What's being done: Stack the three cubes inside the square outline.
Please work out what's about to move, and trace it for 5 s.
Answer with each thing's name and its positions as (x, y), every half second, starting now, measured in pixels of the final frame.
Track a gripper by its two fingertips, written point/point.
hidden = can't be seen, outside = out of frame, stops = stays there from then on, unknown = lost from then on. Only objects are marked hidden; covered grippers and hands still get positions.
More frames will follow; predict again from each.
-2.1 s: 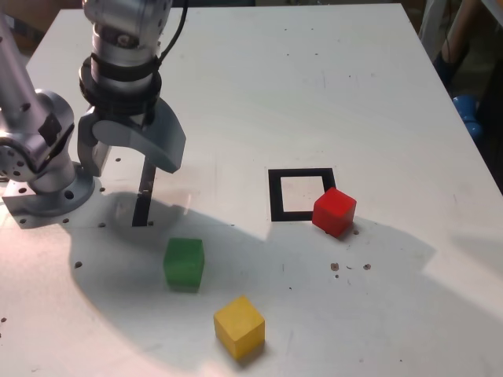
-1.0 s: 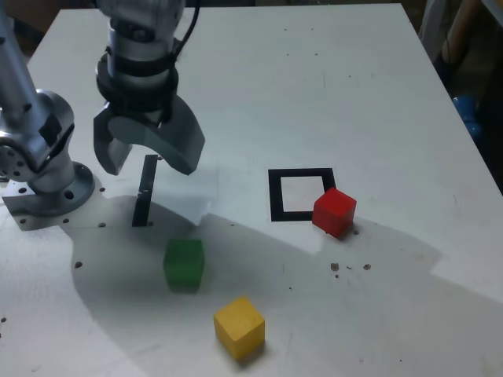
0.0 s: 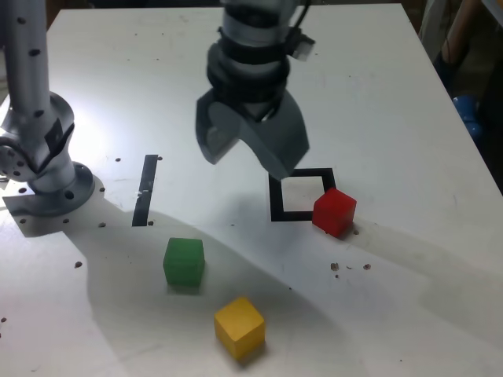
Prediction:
red cube: (334, 212) (334, 212) (334, 212) (334, 212) (333, 212) (329, 207) (310, 183) (301, 177) (303, 181) (302, 183) (300, 185)
gripper: (287, 191)/(225, 154) (335, 225)/(276, 181) (353, 245)/(301, 203) (343, 250)/(310, 222) (332, 239)/(312, 223) (333, 235)/(311, 221) (314, 207)/(290, 201) (307, 200)/(283, 195) (320, 204)/(287, 197) (343, 210)/(278, 196) (326, 199)/(257, 174)

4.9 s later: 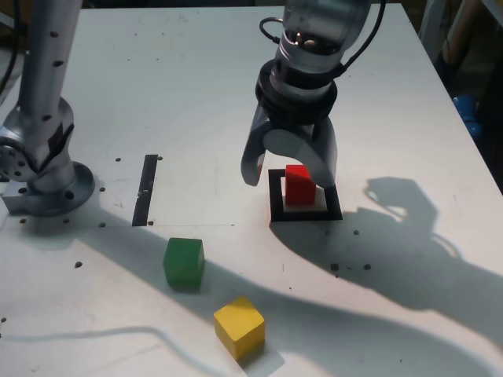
yellow cube: (240, 328) (240, 328) (240, 328) (240, 328) (240, 328) (240, 328) hidden (266, 231) (282, 174) (294, 145) (301, 156)
gripper: (328, 192)/(259, 173) (296, 244)/(233, 193) (283, 308)/(222, 244) (291, 356)/(231, 290) (270, 370)/(223, 315) (242, 350)/(222, 326) (236, 340)/(216, 317) (289, 236)/(264, 222) (307, 167)/(281, 160) (304, 155)/(280, 149) (313, 172)/(289, 166)

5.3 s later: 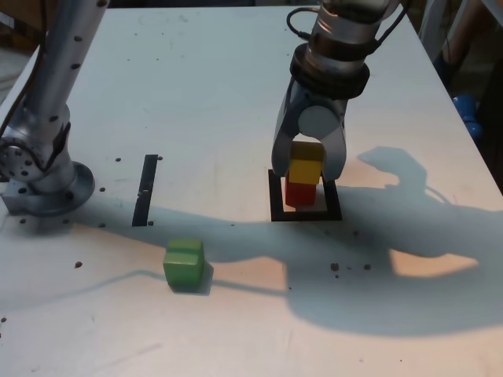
green cube: (184, 262) (184, 262) (184, 262) (184, 262) (184, 262) (180, 259) (173, 253) (188, 215) (244, 142) (292, 125) (308, 132)
gripper: (350, 185)/(288, 167) (345, 174)/(276, 157) (277, 188)/(203, 169) (230, 230)/(155, 210) (214, 270)/(147, 247) (184, 272)/(158, 263) (182, 272)/(157, 264) (192, 225)/(167, 217) (259, 149)/(234, 141) (310, 138)/(286, 131) (318, 147)/(293, 140)

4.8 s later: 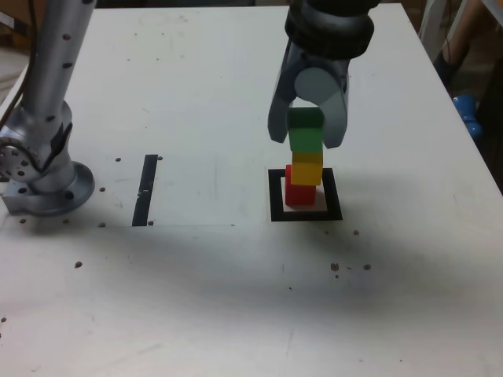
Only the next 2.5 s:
green cube: (306, 130) (311, 137) (315, 142) stops
gripper: (316, 143)/(292, 137) (360, 157)/(289, 137) (356, 154)/(285, 134) (291, 119)/(217, 103) (226, 150)/(155, 138) (187, 188)/(120, 173)

